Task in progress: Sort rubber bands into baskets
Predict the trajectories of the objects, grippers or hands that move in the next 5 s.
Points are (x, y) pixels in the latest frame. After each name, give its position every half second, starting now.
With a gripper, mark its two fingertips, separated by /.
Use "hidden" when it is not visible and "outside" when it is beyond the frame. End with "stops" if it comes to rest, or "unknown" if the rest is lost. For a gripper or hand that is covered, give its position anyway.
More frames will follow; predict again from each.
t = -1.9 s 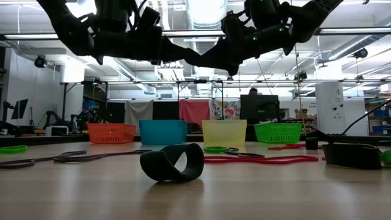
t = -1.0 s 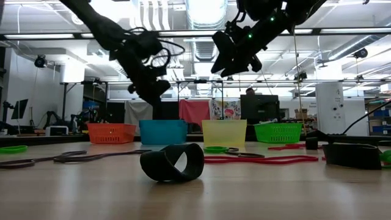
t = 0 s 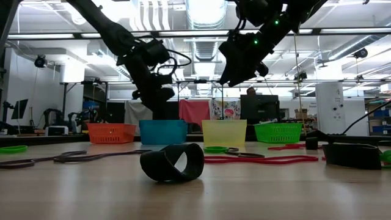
thin red rubber band: (302, 146) (302, 146) (302, 146) (302, 146) (302, 146) (302, 146) (302, 146) (300, 145) (246, 94) (244, 50) (266, 77)
wide black rubber band: (317, 140) (317, 140) (317, 140) (317, 140) (317, 140) (317, 140) (317, 140) (317, 140) (303, 141) stops
robot's left gripper: (161, 116)/(164, 117) (163, 103)/(166, 104) (157, 66)/(158, 65) (149, 53)/(150, 51) (149, 43)/(151, 41) (150, 41)/(151, 41) (150, 44)/(151, 43) (156, 54)/(157, 53) (157, 51)/(159, 50) stops
robot's right gripper: (222, 83)/(229, 85) (232, 94)/(239, 94) (275, 110)/(281, 112) (292, 116)/(299, 115) (312, 124)/(317, 123) (277, 128)/(288, 128) (295, 159)/(303, 156) (284, 141)/(284, 141) (248, 73)/(248, 73) (239, 30)/(239, 30) (267, 59)/(267, 59)

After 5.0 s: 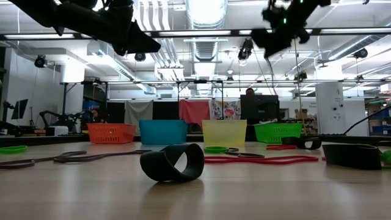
thin red rubber band: (266, 77) (265, 108) (269, 117) (272, 123) hidden hidden hidden hidden hidden hidden hidden
dark purple rubber band: (101, 156) (101, 156) (101, 156) (101, 156) (101, 156) (101, 156) (101, 156) (101, 156) (104, 152) (108, 145) (113, 139)
robot's left gripper: (157, 50)/(159, 47) (157, 51)/(159, 49) (157, 52)/(159, 49) (156, 54)/(158, 51) (155, 58)/(157, 55) (150, 65)/(151, 60) (132, 70)/(132, 60) (115, 127)/(122, 124) (118, 153)/(126, 154) (123, 157)/(126, 158) (137, 131)/(137, 131)
robot's right gripper: (267, 59)/(267, 59) (269, 90)/(269, 90) (280, 101)/(280, 101) (279, 109)/(279, 109) (271, 112)/(276, 110) (245, 103)/(250, 103) (241, 80)/(244, 80) (244, 82)/(248, 83) (245, 83)/(247, 84) (248, 95)/(251, 95) (247, 93)/(249, 93)

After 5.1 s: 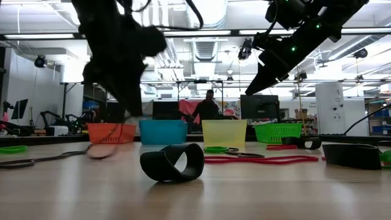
dark purple rubber band: (114, 137) (130, 99) (129, 104) (115, 128) hidden hidden hidden hidden hidden hidden hidden
robot's left gripper: (138, 113)/(138, 113) (139, 64)/(139, 64) (115, 88)/(115, 88) (114, 117)/(114, 117) (111, 119)/(113, 120) (140, 98)/(145, 100) (164, 70)/(163, 69) (162, 67)/(161, 65) (165, 68)/(165, 67) stops
robot's right gripper: (247, 93)/(249, 93) (244, 90)/(246, 90) (243, 90)/(244, 90) (245, 94)/(245, 94) (243, 92)/(243, 92) (238, 79)/(238, 79) (230, 55)/(231, 55) (227, 79)/(227, 80) (213, 115)/(213, 115) (217, 135)/(216, 133) (216, 155)/(215, 153)

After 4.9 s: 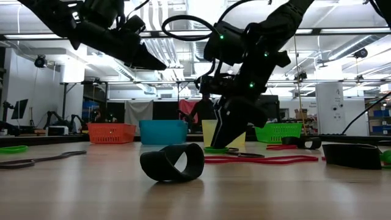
small green rubber band: (216, 149) (216, 149) (208, 117) (203, 106) (202, 127) (201, 144) (201, 144) (201, 144) (201, 144) (203, 144) (209, 142)
robot's left gripper: (164, 69)/(165, 68) (164, 69)/(165, 68) (165, 74)/(166, 73) (166, 75)/(167, 73) (166, 75)/(167, 73) (178, 80)/(178, 79) (193, 107)/(195, 108) (197, 123)/(198, 126) (199, 131)/(201, 136) (198, 143)/(200, 148) (199, 147)/(199, 147)
robot's right gripper: (216, 155)/(215, 152) (214, 151)/(214, 151) (202, 102)/(202, 102) (209, 73)/(209, 73) (214, 75)/(214, 75) (216, 77)/(216, 77) (233, 84)/(233, 84) (237, 75)/(237, 75) stops

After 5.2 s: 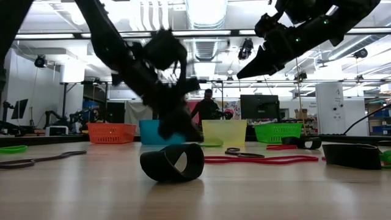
robot's left gripper: (202, 137)/(202, 137) (192, 83)/(192, 83) (208, 117)/(210, 118) (209, 139)/(211, 143) (203, 145)/(204, 147) (203, 146)/(203, 146) (207, 130)/(207, 130) (203, 140)/(203, 142) (201, 149)/(201, 151) (203, 146)/(203, 146) (208, 131)/(208, 131)
robot's right gripper: (238, 76)/(238, 76) (237, 68)/(237, 68) (237, 68)/(237, 68) (237, 69)/(237, 69) (237, 69)/(237, 69) (237, 69)/(237, 69) (237, 69)/(237, 69) (238, 70)/(238, 70) (239, 71)/(239, 71) (239, 71)/(239, 71) (243, 80)/(243, 80)

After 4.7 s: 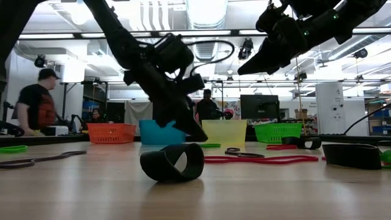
robot's left gripper: (205, 138)/(205, 138) (205, 134)/(205, 134) (206, 136)/(206, 137) (203, 146)/(203, 147) (204, 145)/(204, 145) (204, 129)/(204, 129) (209, 135)/(210, 136) (204, 150)/(205, 153) (205, 145)/(205, 145) (205, 102)/(205, 102) (161, 58)/(161, 58)
robot's right gripper: (239, 72)/(239, 72) (244, 81)/(244, 81) (243, 79)/(243, 79) (243, 79)/(243, 79) (243, 79)/(243, 79) (243, 79)/(243, 79) (242, 78)/(242, 78) (243, 79)/(243, 79) (243, 79)/(243, 79) (239, 85)/(239, 85) (211, 114)/(211, 114)

